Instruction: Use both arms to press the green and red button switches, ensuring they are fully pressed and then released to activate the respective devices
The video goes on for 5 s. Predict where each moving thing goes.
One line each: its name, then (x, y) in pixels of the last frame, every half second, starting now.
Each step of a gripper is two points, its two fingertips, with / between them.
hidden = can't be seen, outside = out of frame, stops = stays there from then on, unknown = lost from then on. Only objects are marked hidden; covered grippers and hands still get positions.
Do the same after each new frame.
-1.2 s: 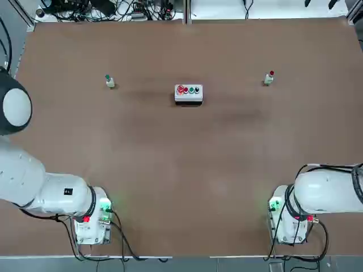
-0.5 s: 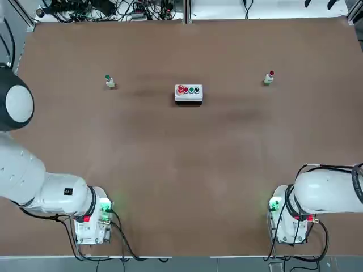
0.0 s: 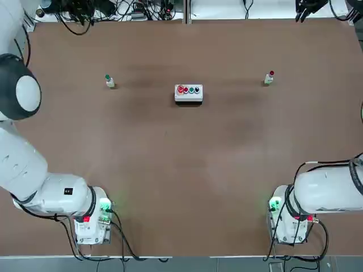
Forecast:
left gripper: (92, 26)/(83, 26) (98, 46)/(93, 46) (104, 66)/(103, 66) (106, 74)/(105, 74) (108, 79)/(107, 79) stops
right gripper: (297, 22)/(302, 22) (289, 37)/(292, 37) (281, 52)/(283, 53) (277, 59)/(279, 59) (275, 66)/(276, 66) (274, 69)/(275, 70) (272, 72)/(273, 73) stops

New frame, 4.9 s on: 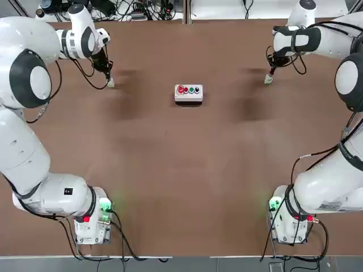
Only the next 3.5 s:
left gripper: (109, 80)/(108, 80) (109, 80)/(108, 80) (109, 79)/(108, 79) (109, 79)/(107, 79) (106, 69)/(103, 69) (98, 48)/(91, 48) (88, 25)/(75, 25) outside
right gripper: (271, 74)/(272, 74) (271, 74)/(272, 75) (271, 74)/(272, 75) (271, 74)/(273, 74) (271, 73)/(273, 74) (272, 66)/(279, 67) (274, 55)/(289, 55) (283, 47)/(302, 47)

